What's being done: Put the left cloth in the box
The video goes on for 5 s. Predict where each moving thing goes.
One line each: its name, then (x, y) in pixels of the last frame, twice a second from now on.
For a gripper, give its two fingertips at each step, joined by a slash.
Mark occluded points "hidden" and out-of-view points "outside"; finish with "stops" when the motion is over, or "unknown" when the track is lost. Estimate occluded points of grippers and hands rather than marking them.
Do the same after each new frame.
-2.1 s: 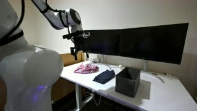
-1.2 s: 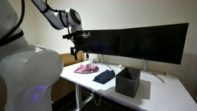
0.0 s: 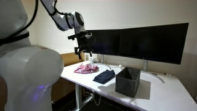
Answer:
gripper: (91, 57)/(81, 59) (90, 56)/(81, 59) (88, 55)/(79, 58) (86, 55)/(77, 58) (86, 56)/(77, 58) (85, 56)/(77, 58) (84, 57)/(76, 59) (84, 58)/(77, 59) (85, 59)/(78, 60) (86, 59)/(79, 60) (87, 60)/(80, 61)

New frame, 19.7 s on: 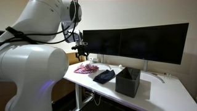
gripper: (87, 60)/(80, 61) (87, 60)/(80, 61) (87, 62)/(81, 63) (88, 64)/(82, 66) (88, 64)/(82, 66) (89, 64)/(83, 66) (87, 65)/(81, 67) (86, 67)/(80, 69) (88, 68)/(83, 69) (91, 69)/(85, 70) (91, 69)/(85, 70)

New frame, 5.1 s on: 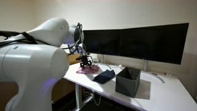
pink patterned cloth: (88, 69) (88, 69) (88, 69) (89, 69) (89, 69) (89, 69) (88, 66) (85, 64) (86, 59) (86, 54) (87, 50)
gripper: (91, 69)/(85, 70) (91, 69)/(85, 70) (90, 69)/(86, 71) (89, 70)/(87, 71) (88, 70)/(88, 71) (88, 68)/(88, 68) (87, 61)/(87, 61) (86, 56)/(86, 57) (86, 52)/(86, 52) (86, 46)/(86, 46) (88, 42)/(87, 42)

